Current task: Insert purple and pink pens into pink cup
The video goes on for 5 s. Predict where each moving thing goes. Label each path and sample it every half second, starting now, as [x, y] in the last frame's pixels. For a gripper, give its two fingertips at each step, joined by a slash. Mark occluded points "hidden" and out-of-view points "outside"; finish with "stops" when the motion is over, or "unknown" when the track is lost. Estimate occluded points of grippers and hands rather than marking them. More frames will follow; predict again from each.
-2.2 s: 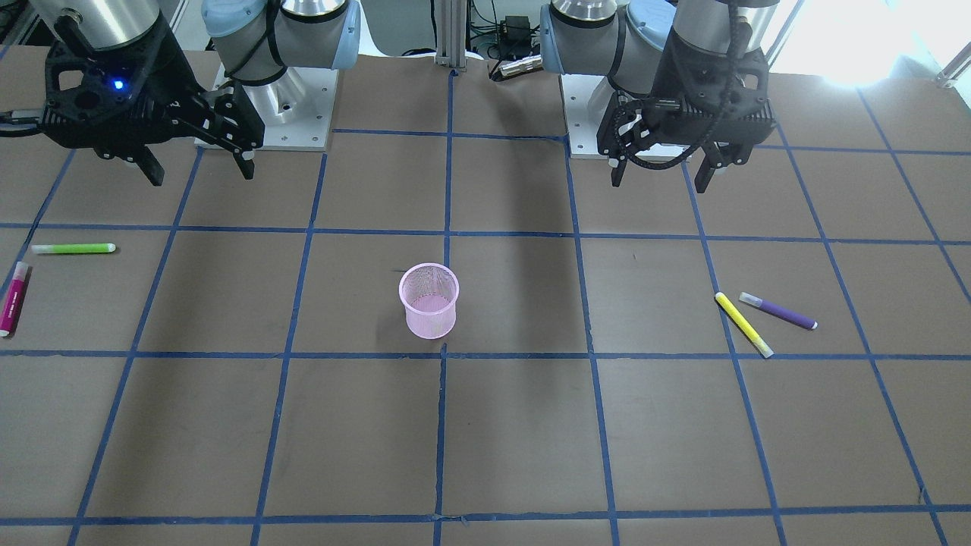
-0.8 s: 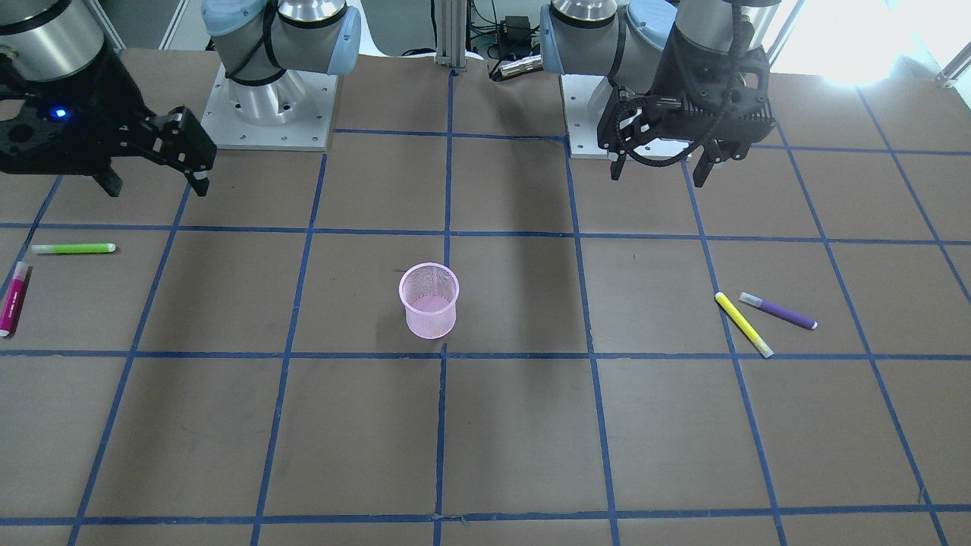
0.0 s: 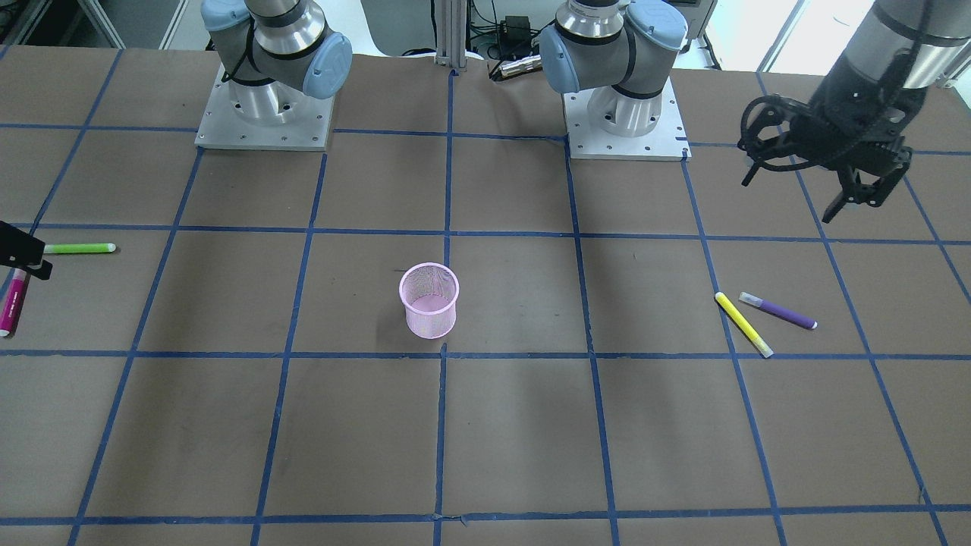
pink pen: [12, 299] [12, 299] [12, 299] [12, 299] [12, 299] [3, 291] [39, 311] [119, 328] [258, 310] [397, 292] [430, 292]
purple pen: [778, 311] [778, 311] [778, 311] [778, 311] [778, 311] [778, 311] [778, 311] [779, 310] [780, 308] [781, 305] [789, 288]
robot's left gripper: [821, 217]/[749, 184] [863, 238]/[818, 187] [850, 266]/[832, 215] [824, 294]/[818, 252] [814, 315]/[806, 274] [814, 325]/[807, 284] [804, 328]/[799, 287] [800, 327]/[795, 291] [793, 318]/[791, 303] [795, 311]/[794, 307] [806, 295]/[805, 291]
robot's right gripper: [48, 273]/outside [37, 308]/outside [31, 313]/outside [31, 316]/outside [23, 318]/outside [5, 319]/outside outside [139, 348]/[126, 354] [349, 316]/[336, 322] [434, 301]/[422, 306] [445, 313]/[433, 317]

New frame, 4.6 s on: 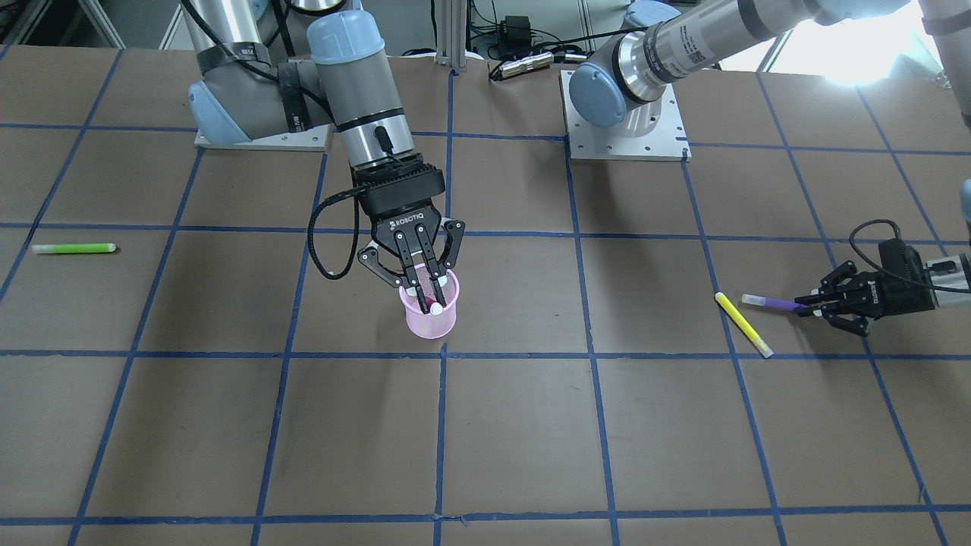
purple pen: [781, 305] [791, 283] [785, 260] [752, 242] [708, 228] [627, 245] [547, 263] [467, 281] [453, 278] [439, 275] [435, 287]
robot's left gripper: [797, 309]/[796, 306] [809, 289]/[809, 285] [810, 262]/[808, 257] [791, 242]/[789, 236] [733, 221]/[731, 216] [671, 219]/[668, 213] [586, 243]/[582, 238] [493, 260]/[490, 256] [459, 258]/[456, 254] [452, 258]/[450, 254] [450, 266]/[440, 248]
robot's right gripper: [440, 305]/[428, 309] [445, 315]/[434, 320] [437, 307]/[426, 311] [434, 304]/[390, 318] [310, 317]/[239, 323] [187, 257]/[110, 255] [186, 198]/[112, 187] [197, 210]/[123, 198] stops

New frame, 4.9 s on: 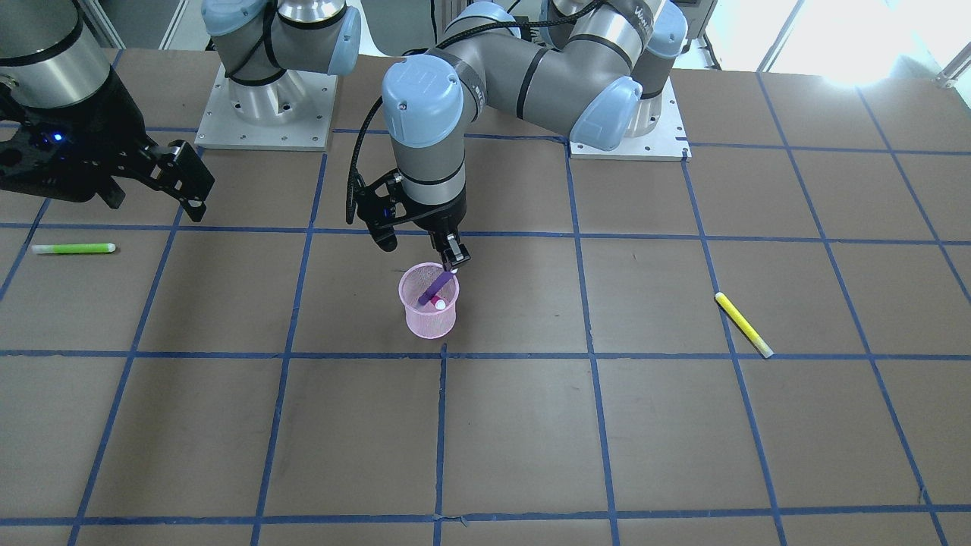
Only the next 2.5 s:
robot's left gripper: [448, 262]/[443, 253] [463, 271]/[436, 226] [554, 252]/[504, 211] [681, 220]/[602, 197] [720, 180]/[642, 171] [718, 177]/[642, 174]
robot's right gripper: [198, 215]/[123, 203] [198, 214]/[124, 203] [199, 214]/[125, 202] [228, 208]/[152, 200] [250, 194]/[172, 189] [245, 174]/[166, 168]

